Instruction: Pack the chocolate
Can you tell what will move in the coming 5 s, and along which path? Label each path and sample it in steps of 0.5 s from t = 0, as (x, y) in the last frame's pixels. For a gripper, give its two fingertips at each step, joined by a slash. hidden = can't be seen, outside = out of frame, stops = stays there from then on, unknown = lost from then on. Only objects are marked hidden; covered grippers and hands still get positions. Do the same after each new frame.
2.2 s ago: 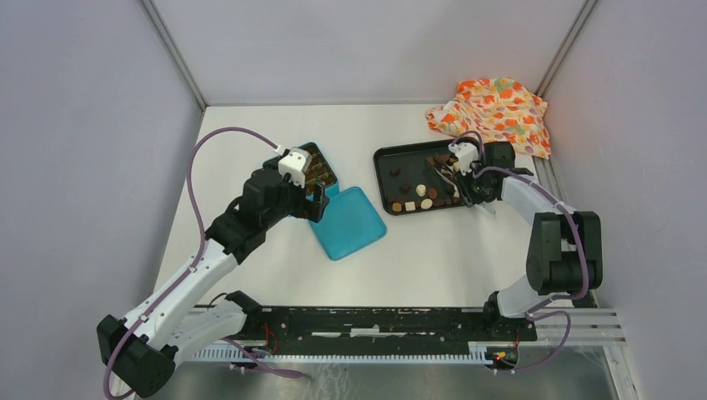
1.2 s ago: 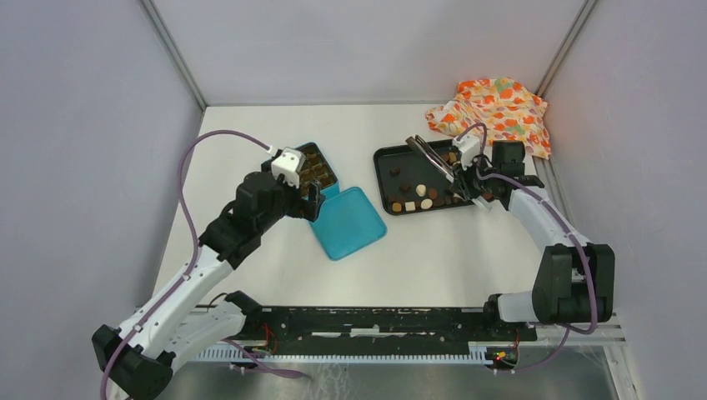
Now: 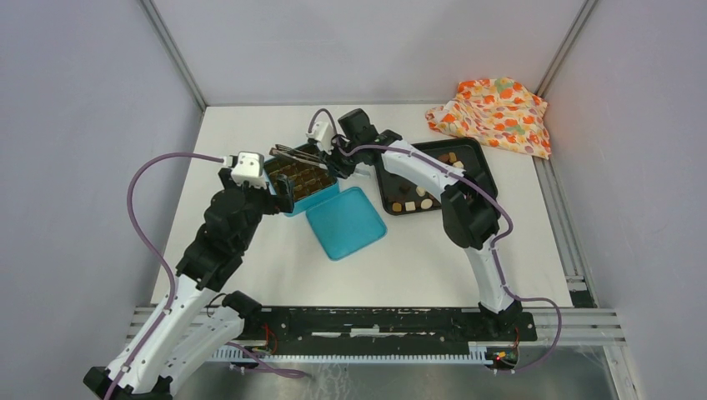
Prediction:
metal tongs: (320, 161) (323, 163) (325, 165) (328, 167) (332, 167) (372, 164) (444, 174) (480, 182) (482, 190) (481, 194) (475, 192)
dark chocolate piece: (273, 150) (277, 154) (282, 157) stops
robot's right gripper: (331, 173)/(333, 166) (333, 175)/(336, 168) (335, 179)/(338, 172) (335, 179)/(338, 172) (334, 178)/(337, 170) (366, 176)/(370, 168) (456, 189)/(462, 184) (481, 198)/(488, 193) (482, 206)/(490, 200) stops

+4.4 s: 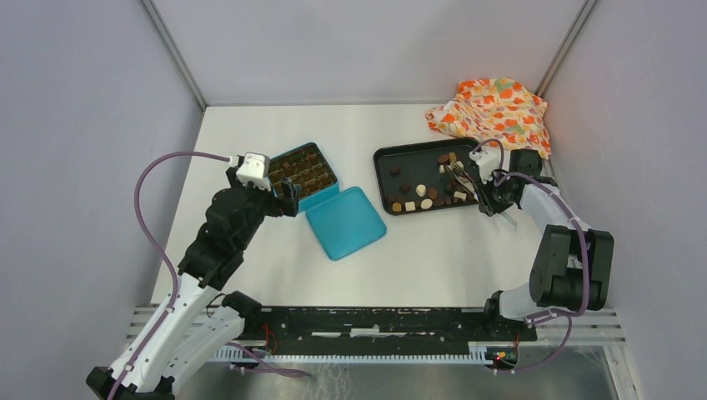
metal tongs: (482, 194) (476, 192) (471, 190) (469, 189) (470, 189) (470, 188) (467, 185) (466, 182) (435, 167) (355, 154) (315, 163)
white chocolate square: (444, 169) (440, 168) (437, 167) (434, 167) (432, 168) (430, 168) (427, 168) (424, 165) (386, 149) (302, 146) (266, 159)
robot's right gripper: (481, 209)/(489, 204) (480, 205)/(488, 200) (475, 201)/(482, 195) (471, 201)/(478, 195) (474, 203)/(481, 197) (473, 202)/(480, 196) (471, 199)/(477, 193) (472, 197)/(477, 192) (446, 170)/(450, 164) (358, 165)/(360, 158) (322, 176)/(325, 169)

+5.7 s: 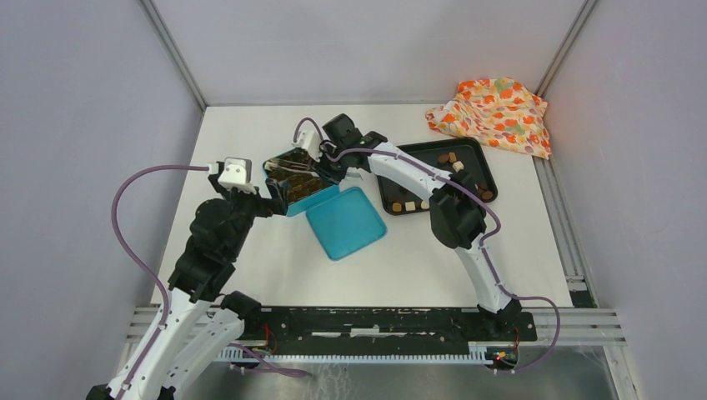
metal tongs: (314, 169) (314, 169) (314, 169) (315, 169) (336, 162) (401, 152) (458, 164) (477, 175) (485, 183) (486, 190) (486, 191)
robot's left gripper: (251, 175)/(287, 179) (251, 175)/(286, 179) (251, 175)/(287, 179) (251, 175)/(286, 179) (250, 175)/(286, 179) (256, 175)/(290, 181) (264, 176)/(298, 183) (273, 180)/(305, 187) stops
robot's right gripper: (324, 180)/(326, 173) (323, 179)/(325, 172) (323, 180)/(325, 173) (323, 181)/(325, 173) (335, 172)/(338, 165) (408, 162)/(413, 155) (469, 178)/(476, 173) (479, 188)/(487, 183) (485, 197)/(493, 192) (486, 204)/(495, 199) (488, 203)/(497, 198)

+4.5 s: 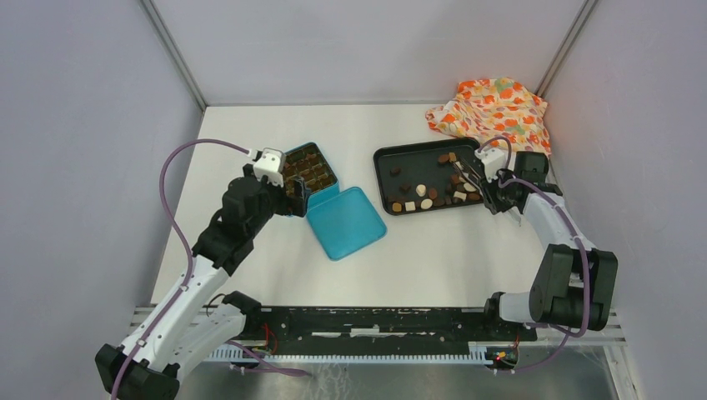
metal tongs: (486, 190) (486, 191) (485, 192) (484, 192) (483, 192) (482, 191) (482, 186) (468, 186) (446, 185) (410, 178) (383, 169)
caramel chocolate square: (457, 165) (457, 165) (457, 165) (457, 165) (457, 165) (457, 164) (455, 155) (436, 154) (407, 154) (363, 156) (337, 153)
robot's right gripper: (486, 204)/(495, 199) (488, 203)/(497, 198) (486, 204)/(495, 200) (485, 205)/(494, 200) (483, 206)/(492, 201) (483, 205)/(490, 201) (480, 198)/(487, 194) (468, 199)/(474, 194) (451, 202)/(456, 196) (412, 190)/(415, 183) (385, 172)/(387, 164)

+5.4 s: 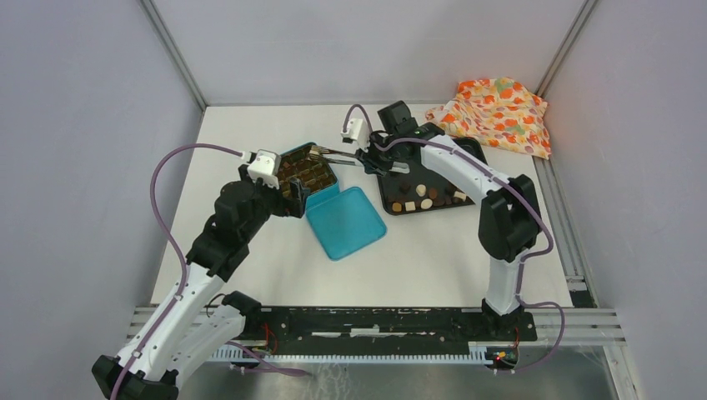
metal tongs: (360, 160) (358, 161) (359, 161) (359, 160) (370, 167) (430, 170) (439, 182) (445, 193) stops
robot's right gripper: (367, 170)/(370, 162) (365, 171)/(367, 164) (362, 171)/(366, 160) (361, 171)/(365, 161) (376, 178)/(380, 167) (433, 181)/(439, 172) (442, 196)/(449, 188) (445, 204)/(451, 197) (446, 209)/(451, 201) stops

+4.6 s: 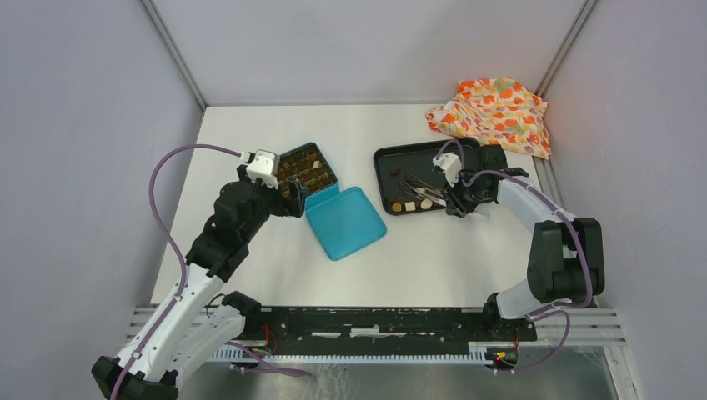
metal tongs: (444, 198) (444, 197) (424, 177) (375, 153) (350, 158) (343, 168) (343, 166) (345, 167) (373, 171) (441, 170) (466, 175)
round brown chocolate: (403, 185) (402, 180) (379, 158) (327, 139) (303, 148) (300, 160) stops
robot's right gripper: (448, 212)/(453, 204) (448, 208)/(453, 202) (428, 190)/(432, 183) (379, 160)/(382, 152) (356, 168)/(358, 160) (351, 178)/(354, 171) (350, 175)/(353, 166) (350, 178)/(354, 168) (377, 182)/(380, 172) (443, 186)/(450, 178) (474, 193)/(483, 187)

